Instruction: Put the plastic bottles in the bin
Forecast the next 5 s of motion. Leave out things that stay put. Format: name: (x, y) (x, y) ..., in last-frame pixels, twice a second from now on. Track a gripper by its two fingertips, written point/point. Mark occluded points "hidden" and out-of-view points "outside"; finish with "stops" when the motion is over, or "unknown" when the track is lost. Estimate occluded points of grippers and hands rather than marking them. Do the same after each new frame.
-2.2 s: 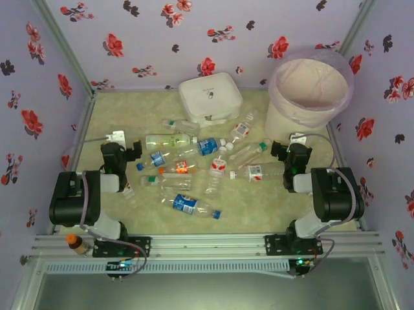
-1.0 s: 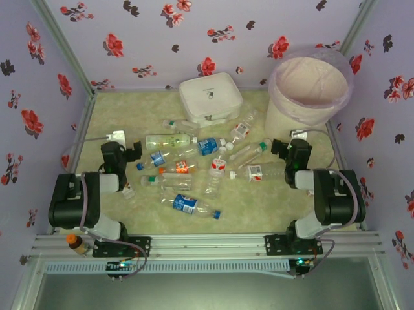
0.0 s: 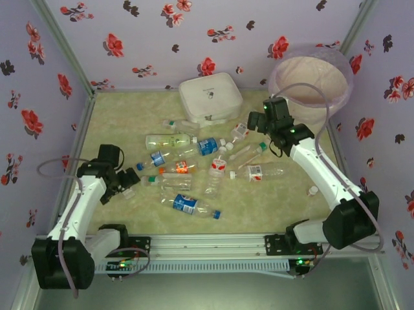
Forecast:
white-label bottle with green neck band: (121, 180) (121, 180) (153, 161) (200, 133) (208, 130) (237, 108) (306, 70) hidden hidden hidden hidden
robot's left gripper: (111, 196)/(133, 181) (120, 193)/(133, 184) (133, 158)/(143, 152) (191, 147)/(199, 149) (196, 146)/(204, 149) (183, 132)/(202, 138) (174, 135)/(194, 138) (157, 142)/(179, 140) (151, 142)/(173, 143) (140, 155)/(163, 158) (137, 163)/(157, 166)
robot's right gripper: (255, 119)/(280, 123) (247, 125)/(270, 128) (230, 112)/(250, 115) (211, 105)/(223, 110) (210, 105)/(216, 107) (240, 71)/(249, 72) (321, 32)/(333, 35) (302, 76)/(311, 76) (299, 85)/(313, 86) (301, 75)/(327, 80) (304, 70)/(331, 78)

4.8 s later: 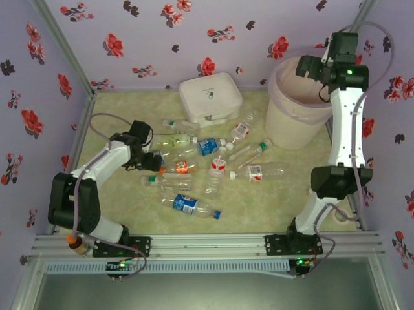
Pepsi bottle with blue cap: (161, 158) (160, 152) (160, 144) (171, 131) (195, 119) (206, 117) (218, 107) (303, 67) (305, 87) hidden hidden
robot's left gripper: (135, 164)/(155, 167) (141, 164)/(158, 167) (146, 165)/(156, 167) (160, 143)/(169, 145) (195, 132)/(201, 134) (200, 135)/(206, 137) (195, 133)/(210, 137) (168, 131)/(189, 125) (154, 141)/(175, 131) (157, 145)/(178, 135) (160, 145)/(180, 136)
robot's right gripper: (304, 67)/(331, 74) (299, 75)/(325, 83) (295, 75)/(318, 85) (253, 82)/(271, 88) (205, 107)/(218, 108) (204, 107)/(215, 109) (220, 96)/(229, 97) (305, 54)/(320, 57) (304, 77)/(317, 77) (298, 99)/(309, 99) (293, 98)/(316, 100)

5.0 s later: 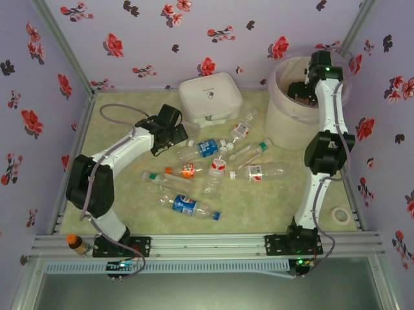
pale green bottle with white cap: (168, 134) (168, 134) (168, 134) (165, 132) (154, 124) (159, 114) (196, 119) (211, 121) (233, 107) (298, 65) (309, 77)
robot's left gripper: (160, 145)/(180, 136) (165, 147)/(184, 136) (171, 144)/(187, 134) (173, 147)/(184, 139) (162, 140)/(173, 134) (164, 130)/(176, 130) (196, 140)/(204, 147) (208, 139)/(215, 146) (201, 132)/(217, 147) (187, 128)/(206, 139) (182, 132)/(202, 140)
robot's right gripper: (293, 98)/(316, 100) (298, 80)/(324, 85) (289, 88)/(313, 93) (288, 94)/(310, 100) (282, 94)/(302, 101) (238, 92)/(251, 92) (200, 93)/(215, 95) (207, 101)/(218, 104) (224, 90)/(233, 93) (313, 40)/(328, 43) (311, 59)/(324, 61)

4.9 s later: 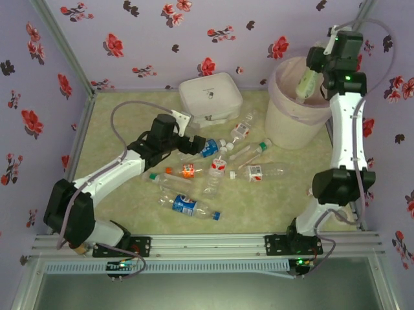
pale green bottle with white cap: (310, 74) (301, 89) (294, 101) (292, 107) (292, 107) (292, 107) (292, 107) (292, 107) hidden (292, 107) (292, 107)
small clear bottle with green neck band: (182, 127) (182, 127) (182, 127) (182, 127) (182, 127) (182, 127) (183, 127) (174, 121) (177, 123) (187, 125) (192, 125)
robot's left gripper: (183, 130)/(203, 139) (175, 134)/(196, 139) (164, 143)/(185, 138) (165, 141)/(182, 127) (158, 139)/(170, 123) (162, 130)/(170, 115) (166, 126)/(169, 119) (154, 113)/(158, 107) (166, 105)/(170, 102) (178, 104)/(181, 102) (184, 103)/(186, 101)
robot's right gripper: (315, 53)/(329, 55) (297, 83)/(308, 85) (287, 95)/(305, 100) (293, 91)/(316, 98) (300, 85)/(325, 93) (302, 84)/(328, 92) (304, 81)/(331, 89) (297, 82)/(322, 88) (203, 109)/(219, 105) (185, 126)/(201, 122) (189, 126)/(203, 124)

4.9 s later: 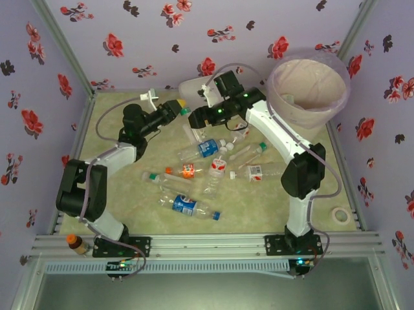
small clear bottle with green neck band: (191, 125) (197, 125) (257, 74) (289, 87) (306, 97) (304, 103) (303, 105) (303, 105) (303, 105) hidden (303, 105)
blue-label bottle with white cap: (201, 150) (201, 150) (201, 150) (201, 150) (201, 150) (201, 150) (201, 150) (201, 150) (202, 145) (201, 132) (199, 126)
robot's left gripper: (182, 104)/(184, 102) (188, 104)/(190, 102) (171, 111)/(183, 102) (157, 133)/(176, 126) (167, 139)/(188, 140) (175, 137)/(194, 145) (182, 137)/(199, 148) (185, 147)/(197, 157) (188, 147)/(196, 153) (186, 137)/(193, 143) (186, 136)/(194, 140)
robot's right gripper: (189, 125)/(202, 123) (195, 126)/(202, 126) (250, 82)/(261, 81) (310, 77)/(322, 78) (299, 106)/(309, 107) (293, 115)/(311, 118) (300, 94)/(324, 100) (299, 83)/(323, 93) (296, 91)/(318, 102) (250, 98)/(271, 102) (212, 101)/(231, 108)

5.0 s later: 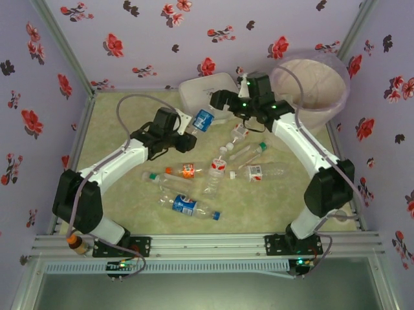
blue-label bottle with white cap: (199, 126) (205, 122) (210, 118) (259, 89) (304, 76) (312, 94) (302, 107) (301, 110) stops
robot's left gripper: (186, 136)/(194, 140) (193, 133)/(200, 136) (191, 131)/(204, 135) (181, 125)/(200, 130) (177, 130)/(196, 134) (177, 134)/(196, 138) (178, 137)/(197, 141) (179, 134)/(200, 139) (181, 139)/(200, 144) (171, 142)/(191, 146) (168, 143)/(189, 147)
robot's right gripper: (212, 101)/(230, 108) (207, 108)/(216, 113) (213, 107)/(220, 110) (251, 72)/(259, 73) (319, 59)/(329, 60) (313, 86)/(321, 87) (300, 104)/(307, 106) (296, 103)/(318, 109) (273, 85)/(299, 88) (231, 120)/(253, 121) (233, 127)/(251, 131)

